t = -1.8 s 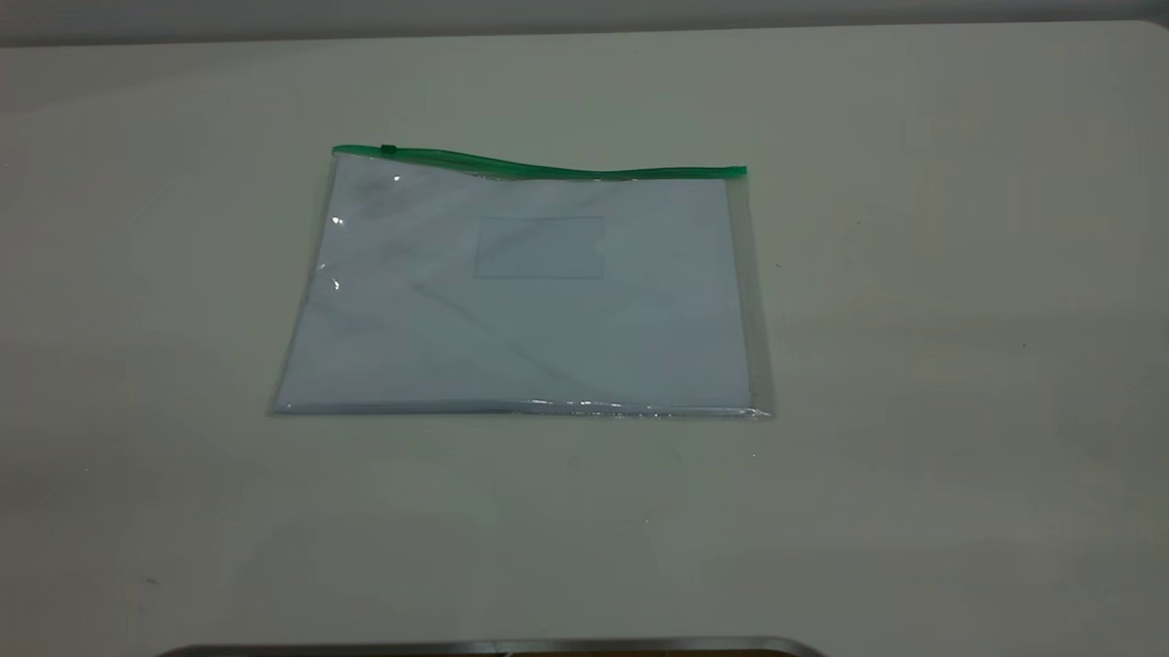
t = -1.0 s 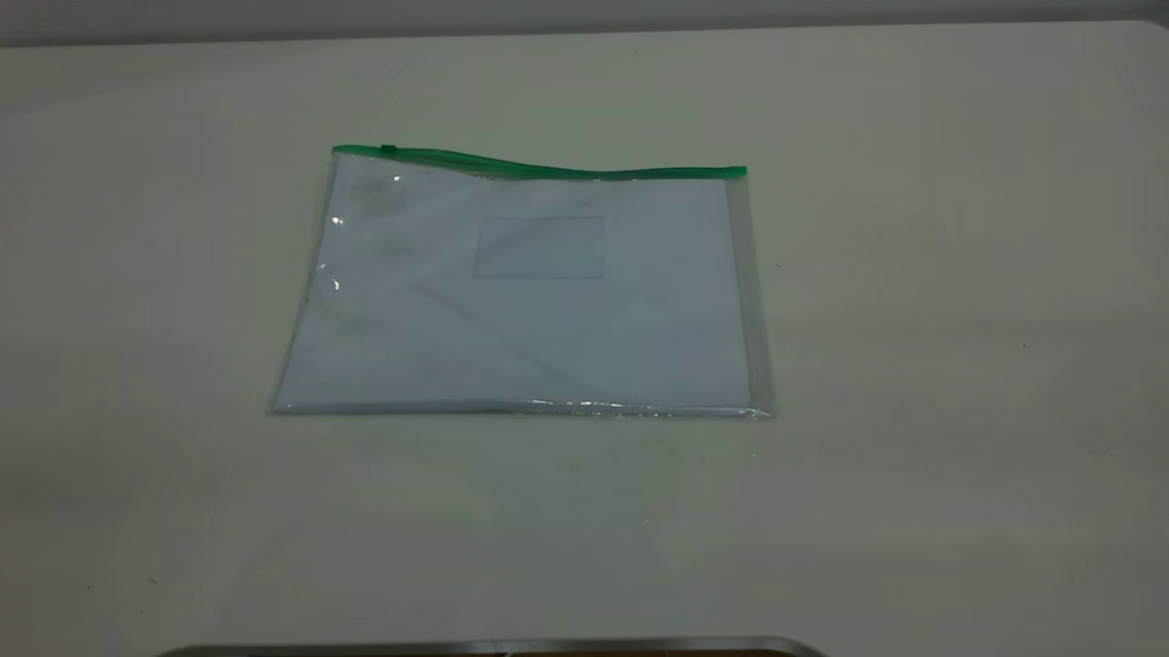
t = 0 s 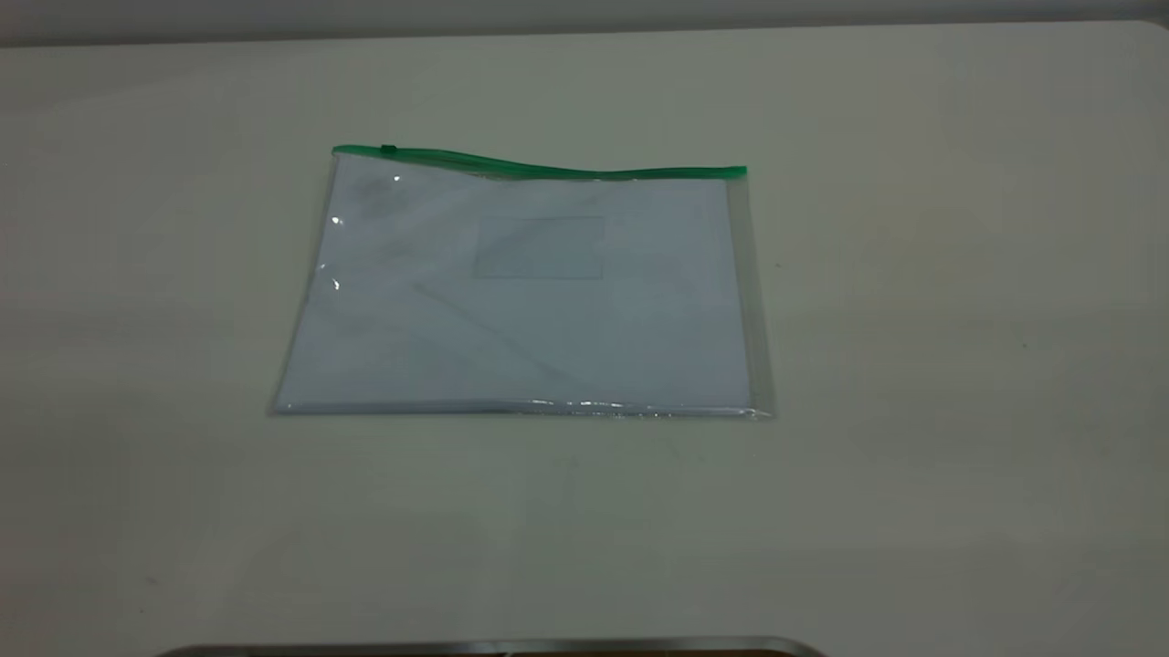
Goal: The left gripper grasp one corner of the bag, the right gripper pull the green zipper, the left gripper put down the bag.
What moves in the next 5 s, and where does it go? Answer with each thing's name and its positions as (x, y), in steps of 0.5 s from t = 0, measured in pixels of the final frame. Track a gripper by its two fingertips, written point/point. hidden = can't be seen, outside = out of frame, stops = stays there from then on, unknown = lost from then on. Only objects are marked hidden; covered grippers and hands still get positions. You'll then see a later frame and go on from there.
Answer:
clear document bag with green zipper: (528, 287) (528, 287) (528, 287) (528, 287) (528, 287) (528, 287) (528, 286) (527, 278) (527, 262) (585, 306) (657, 359)
robot's left gripper: outside outside outside (250, 57)/(305, 34) (230, 149)/(281, 135) (291, 174)/(335, 161) (337, 201)/(377, 186) (368, 195)/(379, 191) (398, 120)/(399, 121) (505, 133)/(504, 137) (588, 161)/(586, 166)
robot's right gripper: outside outside outside outside outside outside outside outside outside (910, 22)/outside (703, 116)/(738, 93)

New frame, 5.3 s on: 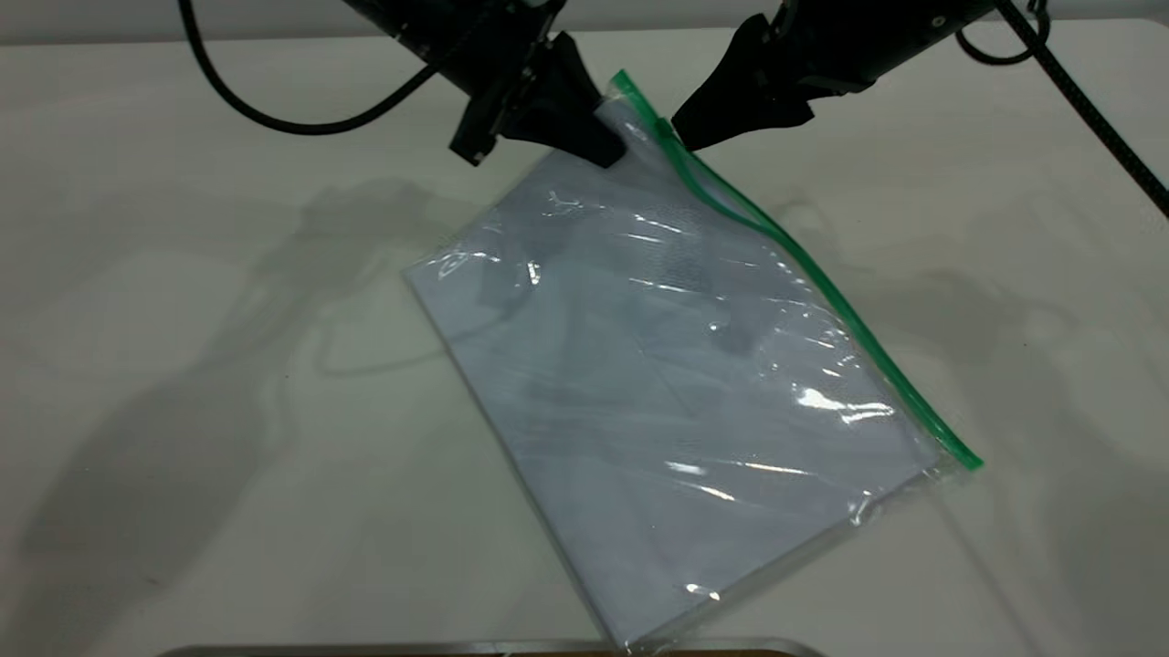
clear document bag with green zipper: (681, 367) (722, 362) (736, 360) (734, 358) (706, 342) (663, 318) (637, 289) (608, 252) (597, 246) (572, 249) (552, 261)
robot's left gripper: (628, 151)/(626, 156) (666, 143)/(664, 148) (676, 138)/(675, 143) (677, 139)/(675, 144) (664, 108)/(663, 113) (650, 89)/(649, 93) (611, 53)/(610, 58) (543, 47)/(543, 51) (496, 54)/(496, 57) (471, 60)/(471, 64) (448, 61)/(452, 84)
robot's right gripper: (677, 135)/(712, 114) (667, 133)/(703, 113) (677, 130)/(699, 118) (695, 126)/(698, 125) (710, 135)/(712, 134) (716, 155)/(719, 153) (733, 186)/(736, 185) (775, 224)/(778, 222) (835, 242)/(837, 241) (869, 252)/(872, 251) (873, 257)/(913, 245)

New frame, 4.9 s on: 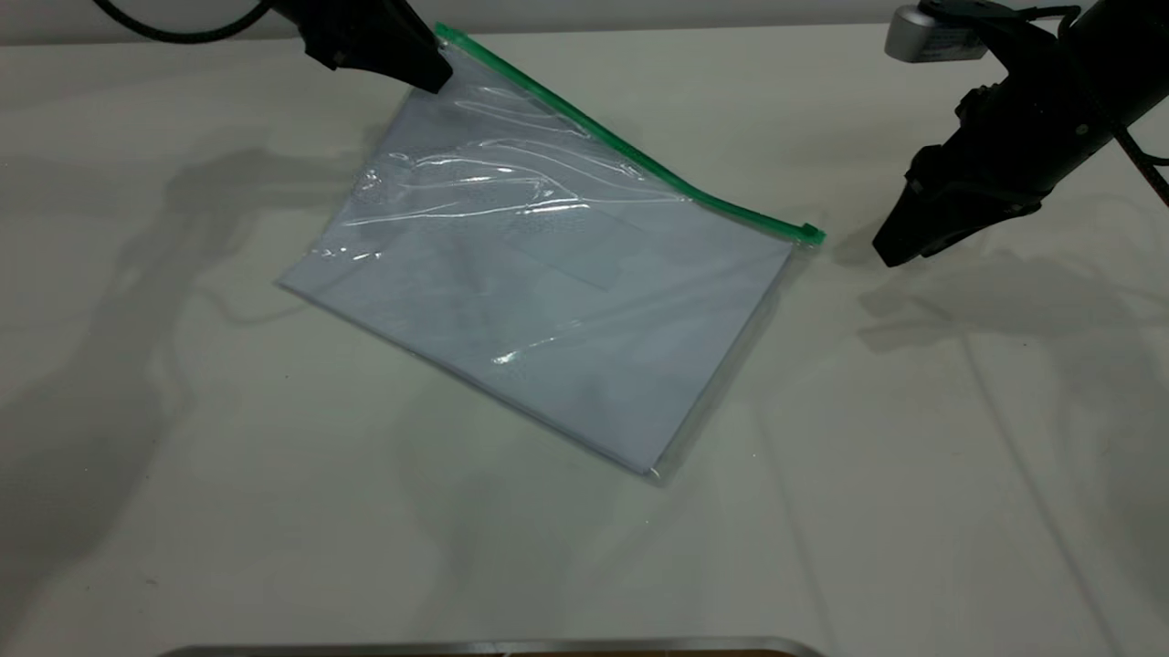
clear document bag with green zipper: (552, 254) (553, 281) stops
robot's left gripper: (451, 66)/(452, 79) outside/(409, 32) outside outside outside outside outside outside outside outside outside
robot's right gripper: (879, 257)/(908, 249) (870, 119)/(919, 104) outside outside outside outside outside outside stops

